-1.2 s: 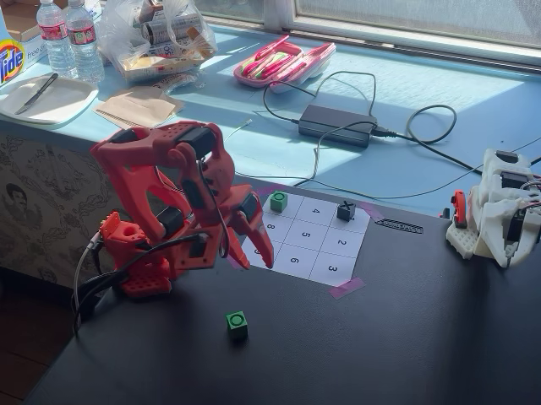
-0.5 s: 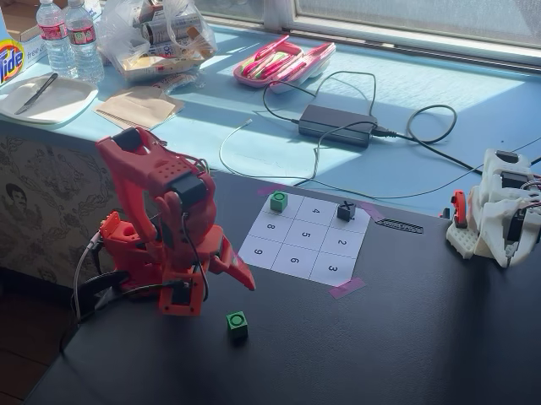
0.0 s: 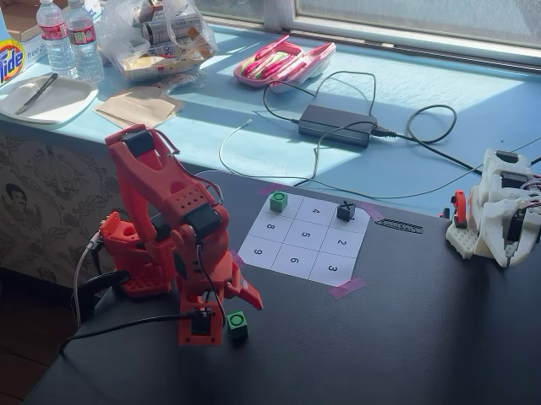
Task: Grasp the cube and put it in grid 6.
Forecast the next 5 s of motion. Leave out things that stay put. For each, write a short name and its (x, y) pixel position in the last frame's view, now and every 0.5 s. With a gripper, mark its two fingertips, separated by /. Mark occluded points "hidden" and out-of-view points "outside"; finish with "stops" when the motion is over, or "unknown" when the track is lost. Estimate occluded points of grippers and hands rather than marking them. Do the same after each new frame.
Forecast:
green cube with O marking: (237, 325) (237, 325) (235, 325) (232, 325) (236, 316) (269, 287) (309, 262) hidden hidden hidden (291, 253)
gripper: (202, 318)/(251, 331) (206, 326)/(253, 334) (208, 330)/(252, 335) (207, 331)/(219, 333) (210, 327)/(222, 328) (259, 289)/(271, 287) (302, 241)/(312, 237) (302, 238)/(311, 234) (303, 260)/(314, 258) (292, 262)/(303, 262) (281, 252)/(291, 254)

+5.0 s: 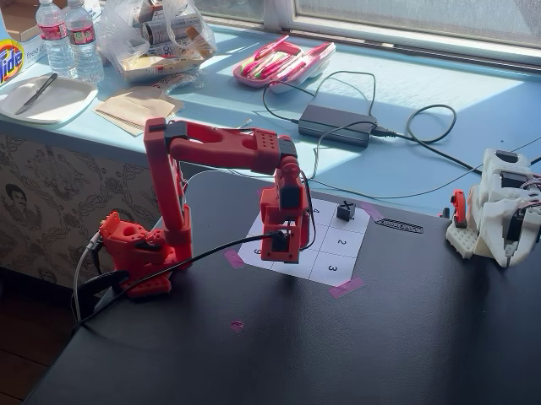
gripper: (281, 252)/(291, 254) (274, 258)/(284, 259) (273, 253)/(314, 259) (275, 256)/(285, 256) (246, 317)/(246, 317) (260, 312)/(261, 312) (259, 307)/(260, 306) (246, 311)/(247, 311) stops

